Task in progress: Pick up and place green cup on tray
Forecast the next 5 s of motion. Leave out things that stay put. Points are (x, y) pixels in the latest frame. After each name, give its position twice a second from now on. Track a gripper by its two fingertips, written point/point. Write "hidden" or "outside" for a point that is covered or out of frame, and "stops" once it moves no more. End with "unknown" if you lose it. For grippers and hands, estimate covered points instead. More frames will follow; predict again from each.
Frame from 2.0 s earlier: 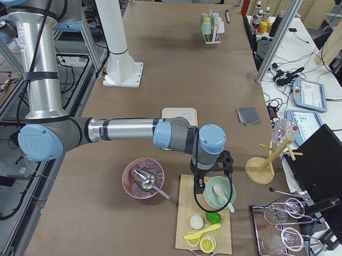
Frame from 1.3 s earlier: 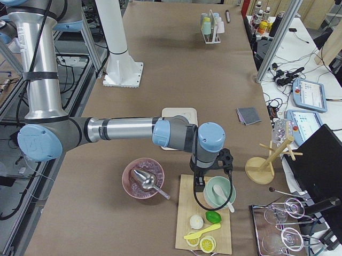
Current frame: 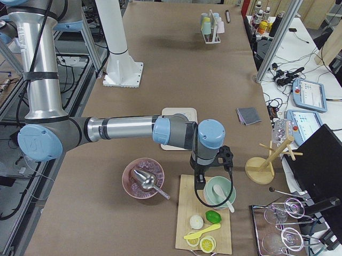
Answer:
robot's left gripper: outside outside/(196, 1) outside/(196, 4) outside/(197, 6) (210, 5)/(200, 10) (212, 13)/(203, 14) (209, 22)/(201, 20) (205, 28)/(198, 25) (206, 29)/(199, 26) (206, 30)/(200, 26) (206, 32)/(200, 28)
robot's right gripper: (195, 165)/(197, 186) (194, 164)/(196, 184) (196, 157)/(196, 177) (197, 141)/(196, 157) (192, 139)/(192, 153) (192, 146)/(192, 160) (192, 144)/(192, 156) (190, 143)/(190, 155) (188, 146)/(188, 154) (187, 147)/(187, 154) (187, 149)/(187, 151)

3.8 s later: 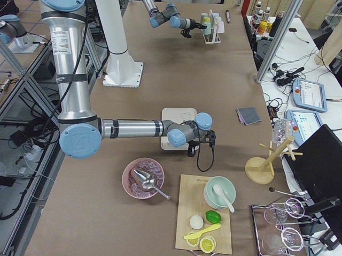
cream rectangular tray: (180, 129) (180, 128) (180, 128) (181, 125) (182, 119) (192, 98) (201, 82) (201, 77) (196, 74) (192, 72) (187, 73)
robot's left gripper: (205, 29)/(198, 26) (206, 29)/(199, 26) (206, 31)/(200, 27) (207, 33)/(200, 29) (207, 33)/(201, 29) (207, 33)/(201, 29) (208, 34)/(202, 29) (209, 33)/(204, 29) stops
robot's right gripper: (189, 144)/(189, 155) (188, 147)/(188, 154) (187, 148)/(187, 153) (187, 149)/(187, 150) (190, 138)/(190, 139) (200, 115)/(200, 116) (207, 98)/(207, 99) (210, 89)/(210, 90) (208, 85)/(208, 85) (201, 84)/(201, 84) (191, 88)/(191, 89)

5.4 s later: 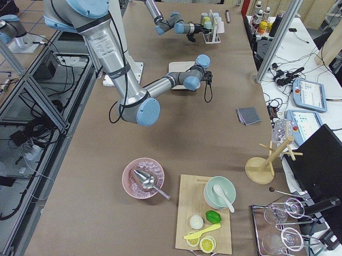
green cup: (207, 27) (207, 27) (208, 25) (208, 23) (209, 20) (210, 14) (211, 10) (212, 10) (212, 12) (212, 15) (208, 19)
robot's left gripper: (210, 32)/(206, 29) (211, 32)/(207, 29) (211, 31)/(207, 28) (211, 29)/(207, 26) (211, 26)/(208, 22) (212, 20)/(209, 17) (214, 15)/(210, 13) (217, 14)/(213, 14) (217, 13)/(212, 18) (216, 14)/(211, 20) (216, 14)/(211, 22)
robot's right gripper: (190, 90)/(190, 90) (190, 89)/(190, 92) (196, 87)/(196, 97) (208, 102)/(209, 114) (212, 130)/(217, 145) (209, 159)/(213, 176) (199, 178)/(200, 198) (197, 177)/(197, 197) (197, 175)/(198, 195) stops

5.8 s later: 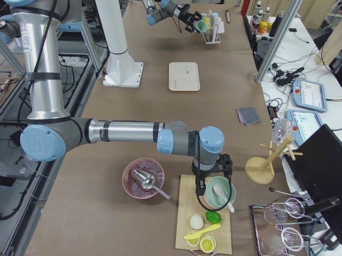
green cup: (200, 26) (192, 30) (189, 33) (187, 39) (186, 45) (189, 50) (193, 54) (197, 58) (195, 62) (190, 66) (186, 68)
robot's left gripper: (204, 27)/(199, 34) (196, 31)/(192, 37) (193, 33)/(190, 40) (189, 39)/(187, 44) (188, 46)/(187, 51) (193, 52)/(190, 57) (199, 55)/(195, 60) (202, 59)/(197, 64) (199, 64)/(194, 69) (194, 69)/(187, 73) (190, 73)/(182, 76)
robot's right gripper: (197, 173)/(198, 192) (195, 174)/(196, 194) (194, 176)/(195, 195) stops

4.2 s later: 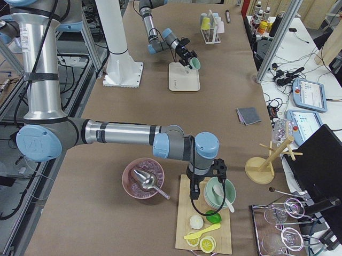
green cup: (193, 63) (187, 68) (186, 69) (186, 69) (186, 67) stops
robot's left gripper: (197, 66)/(191, 70) (191, 71)/(184, 75) (190, 73)/(182, 76) (190, 72)/(183, 75) (191, 70)/(183, 73) (190, 62)/(181, 67) (190, 60)/(180, 65) (191, 52)/(181, 57) (200, 45)/(190, 51) (209, 41)/(200, 48) (209, 32)/(202, 39)

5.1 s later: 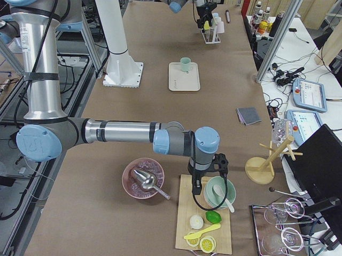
robot's left gripper: (209, 29)/(203, 35) (210, 10)/(206, 15) outside/(202, 2) outside outside/(193, 0) outside/(192, 0) outside outside stops

